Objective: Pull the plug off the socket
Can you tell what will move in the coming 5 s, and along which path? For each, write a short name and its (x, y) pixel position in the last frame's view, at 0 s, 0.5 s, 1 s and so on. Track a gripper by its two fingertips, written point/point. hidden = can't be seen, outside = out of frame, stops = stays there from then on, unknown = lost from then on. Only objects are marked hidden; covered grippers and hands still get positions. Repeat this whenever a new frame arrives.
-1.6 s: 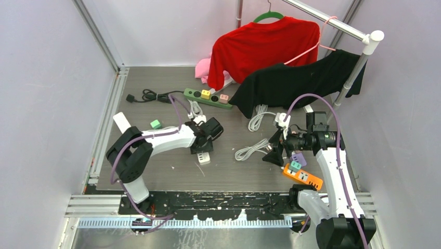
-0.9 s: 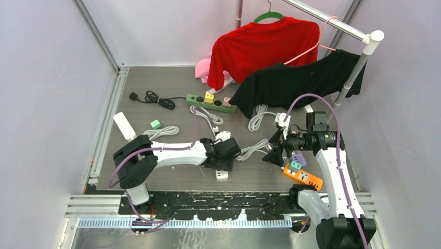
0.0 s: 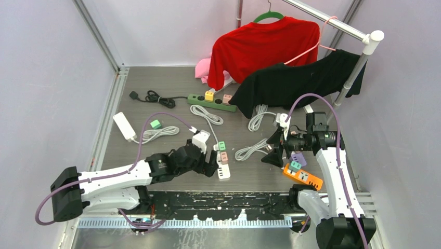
white power strip: (222, 162) (222, 162) (222, 162) (222, 162) (222, 162) (224, 162) (229, 161) (231, 165) (233, 173) stops
green plug: (222, 146) (222, 146) (222, 146) (222, 146) hidden hidden hidden (227, 147) hidden (225, 161) (226, 162)
pink plug: (224, 158) (224, 158) (224, 158) (224, 158) (224, 158) (226, 158) (231, 157) (235, 156) hidden (234, 167) (235, 168)
robot's left gripper: (202, 157)/(218, 165) (209, 142)/(223, 149) (215, 135)/(221, 148) (209, 145)/(215, 156) (204, 162)/(207, 163) (213, 169)/(216, 170) (224, 171)/(227, 172) (211, 161)/(216, 164) (206, 167)/(211, 172) (209, 161)/(216, 175) (221, 153)/(224, 172)
robot's right gripper: (262, 159)/(266, 142) (262, 159)/(266, 142) (262, 159)/(266, 142) (254, 163)/(257, 146) (228, 159)/(235, 148) (217, 155)/(229, 148) (224, 150)/(229, 147) (230, 155)/(233, 151) (231, 173)/(232, 160) (242, 169)/(242, 155) (250, 169)/(248, 154)

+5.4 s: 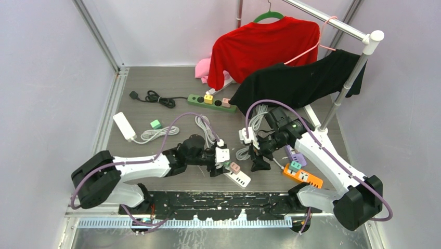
white power strip: (234, 174) (234, 174) (235, 175) (240, 176) (245, 174) (248, 174) (246, 173) (246, 173) (246, 173) (246, 170) (246, 166)
green plug: (226, 162) (226, 162) (227, 162) hidden hidden (236, 167) (236, 167) (236, 167) (236, 166) (236, 163) (235, 160)
pink plug: (235, 168) (235, 168) (236, 168) (240, 169) (245, 167) (248, 168) (248, 168) (248, 168) (248, 167) (247, 162) (246, 158)
robot's left gripper: (229, 154)/(230, 171) (229, 156)/(229, 168) (229, 159)/(229, 167) (232, 162)/(234, 170) (236, 160)/(240, 167) (236, 157)/(245, 172) (223, 155)/(229, 173) (233, 161)/(235, 176) (239, 165)/(240, 170) (236, 159)/(237, 164) (237, 159)/(239, 164)
robot's right gripper: (251, 170)/(248, 155) (251, 170)/(249, 155) (252, 169)/(250, 154) (252, 169)/(250, 152) (254, 174)/(252, 155) (253, 173)/(250, 154) (255, 178)/(250, 158) (256, 177)/(250, 158) (255, 177)/(250, 157) (255, 174)/(252, 155) (251, 172)/(249, 153)

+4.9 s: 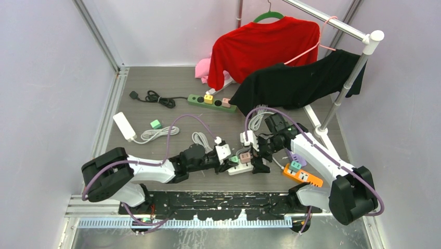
green plug: (234, 160) (236, 160) (236, 158) (232, 157) (228, 156) (205, 143) (181, 144) (167, 144) (163, 144) hidden (161, 142)
robot's left gripper: (236, 158)/(238, 163) (239, 158)/(240, 163) (240, 156)/(242, 161) (237, 155)/(239, 160) (232, 154)/(233, 159) (207, 143)/(210, 146) (177, 139)/(181, 138) (161, 141)/(165, 138) (155, 145)/(168, 132) (172, 146)/(182, 136) (200, 153)/(210, 154)
robot's right gripper: (252, 172)/(250, 153) (250, 175)/(246, 156) (249, 172)/(246, 156) (247, 170)/(244, 159) (248, 169)/(246, 158) (253, 170)/(251, 160) (254, 171)/(251, 160) (254, 171)/(251, 160) (254, 171)/(251, 160) (252, 173)/(250, 162) (249, 175)/(247, 162)

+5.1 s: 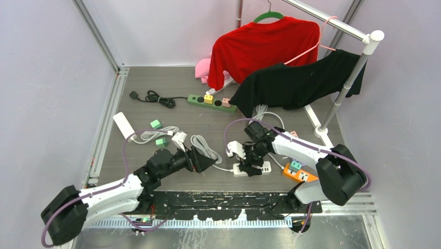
pink plug: hidden (252, 164) (252, 164) (252, 164) (252, 164) (252, 164) (251, 163) (249, 159) (247, 151) (246, 150) hidden
robot's left gripper: (205, 156)/(215, 160) (230, 171)/(237, 188) (234, 163)/(239, 183) (235, 162)/(240, 178) (241, 165)/(244, 176) (241, 164)/(244, 175) (240, 164)/(243, 174) (237, 159)/(244, 176) (225, 153)/(237, 166) (226, 152)/(245, 158) (236, 147)/(253, 154)
robot's right gripper: (249, 175)/(248, 161) (255, 171)/(253, 155) (256, 176)/(251, 156) (253, 171)/(251, 158) (252, 168)/(251, 161) (251, 167)/(250, 160) (250, 168)/(249, 162) (249, 161)/(249, 156) (245, 150)/(248, 148) stops

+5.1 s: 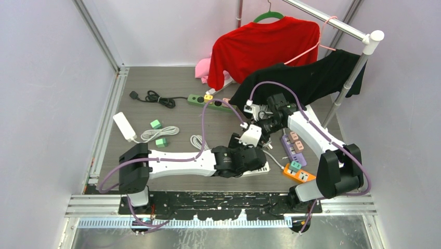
robot's left gripper: (237, 147)/(251, 153) (242, 148)/(250, 151) (223, 152)/(231, 155) (191, 147)/(200, 148) (171, 147)/(179, 146) (168, 146)/(177, 145) (163, 149)/(179, 148) (185, 151)/(206, 156) (215, 156)/(231, 166) (229, 160)/(240, 172) (235, 164)/(240, 181)

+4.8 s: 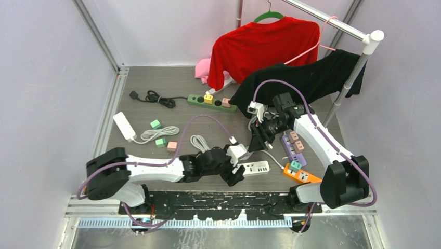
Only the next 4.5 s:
white power strip: (250, 169) (250, 169) (251, 169) (235, 155) (187, 123) hidden hidden (142, 121) hidden hidden
robot's left gripper: (235, 164)/(244, 178) (237, 164)/(241, 180) (238, 167)/(241, 176) (219, 156)/(225, 165) (177, 132)/(187, 133) (151, 129)/(159, 124) (140, 134)/(155, 122) (141, 123)/(156, 108) (168, 123)/(182, 122) (168, 130)/(184, 134)
robot's right gripper: (249, 150)/(253, 144) (249, 149)/(254, 143) (249, 149)/(254, 143) (252, 145)/(258, 138) (259, 133)/(267, 127) (258, 133)/(267, 127) (258, 133)/(266, 127) (260, 135)/(267, 129) (264, 155)/(270, 142) (268, 160)/(273, 145)

